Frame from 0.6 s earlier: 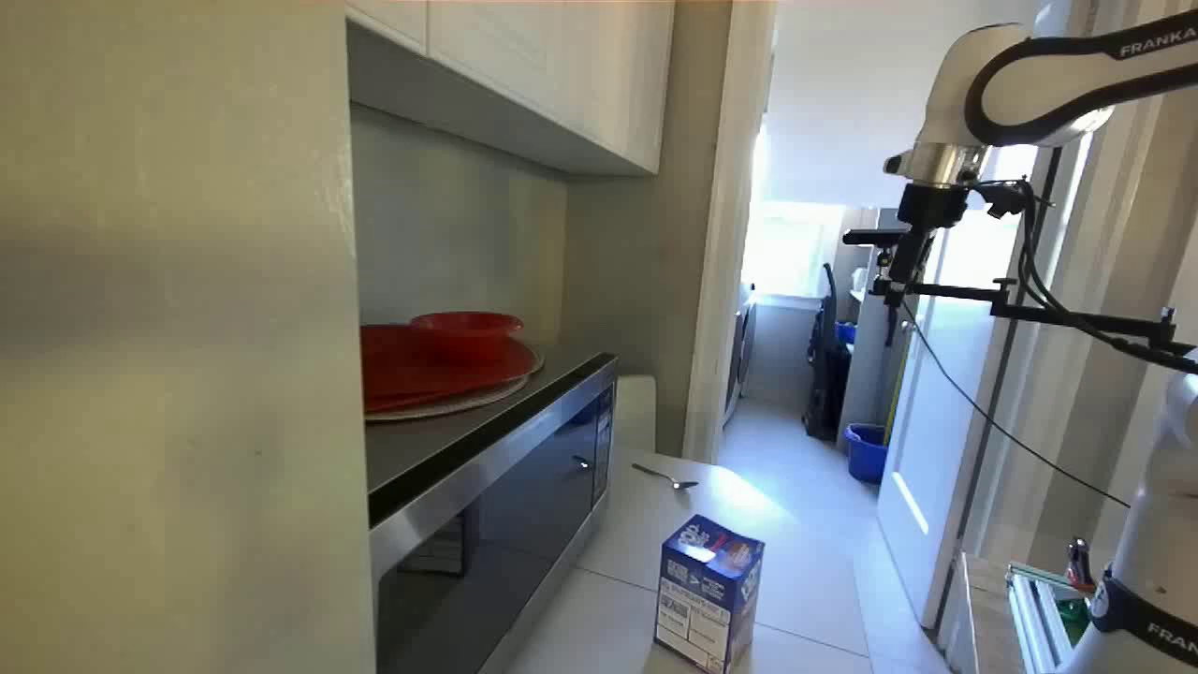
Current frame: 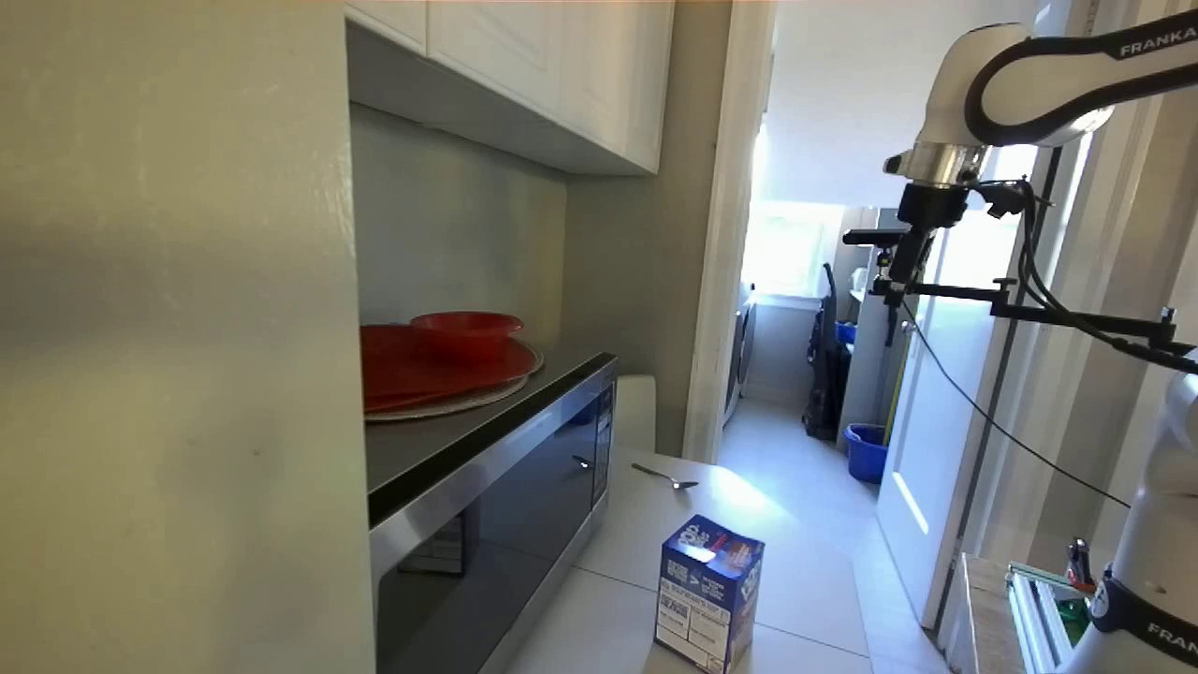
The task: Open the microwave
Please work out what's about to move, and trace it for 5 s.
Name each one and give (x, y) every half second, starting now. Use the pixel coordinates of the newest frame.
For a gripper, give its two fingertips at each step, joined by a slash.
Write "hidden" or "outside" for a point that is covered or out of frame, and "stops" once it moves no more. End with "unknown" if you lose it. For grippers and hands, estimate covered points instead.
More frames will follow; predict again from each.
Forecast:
gripper: (904, 291)/(892, 304) (858, 313)/(848, 327) (784, 361)/(777, 380) (738, 404)/(730, 422) (693, 435)/(681, 456) (668, 462)/(656, 486) (668, 458)/(656, 479) (655, 475)/(650, 485) (647, 499)/(646, 499) (630, 507)/(630, 507) (616, 510)/(616, 510)

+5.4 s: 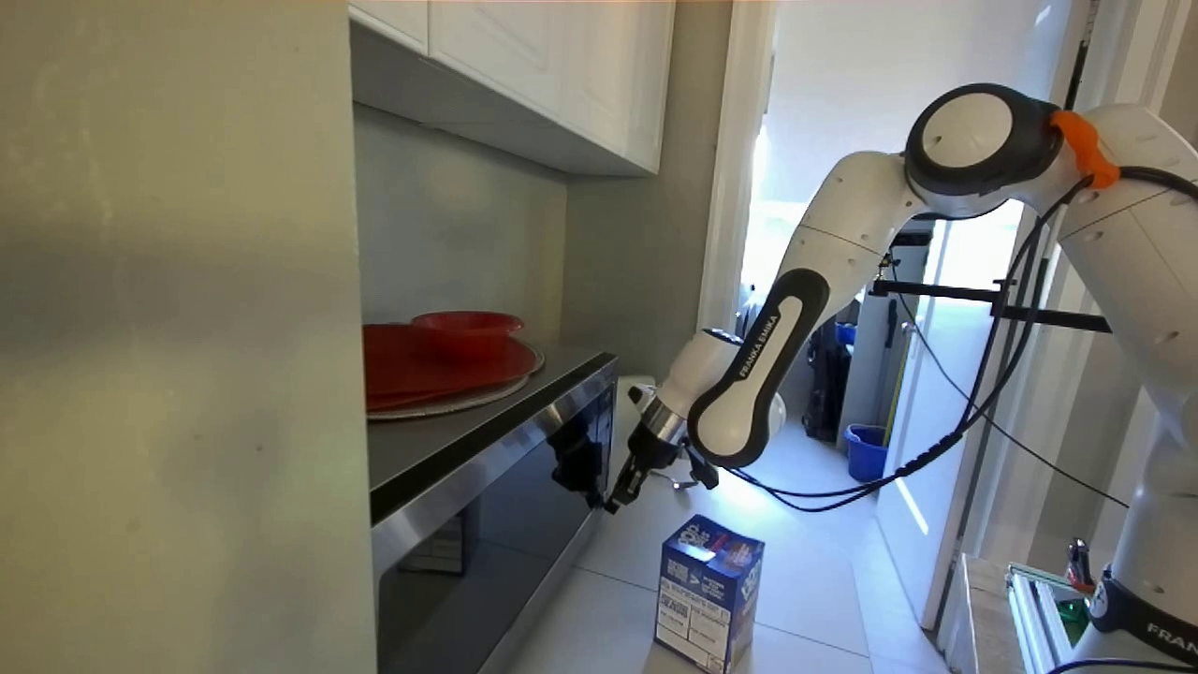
black glass microwave door: (490, 539) (490, 539) (490, 539) (492, 541) (495, 542) (498, 543) (509, 547) (530, 553) (541, 556) stops
gripper: (610, 510)/(610, 510) (610, 511)/(610, 512) (609, 511)/(609, 511) (605, 509)/(604, 509) (603, 509)/(603, 510) (604, 512)/(602, 515) (652, 509)/(647, 525) (695, 479)/(686, 504) (706, 442)/(690, 462) (702, 382)/(683, 397) (700, 350)/(685, 362)

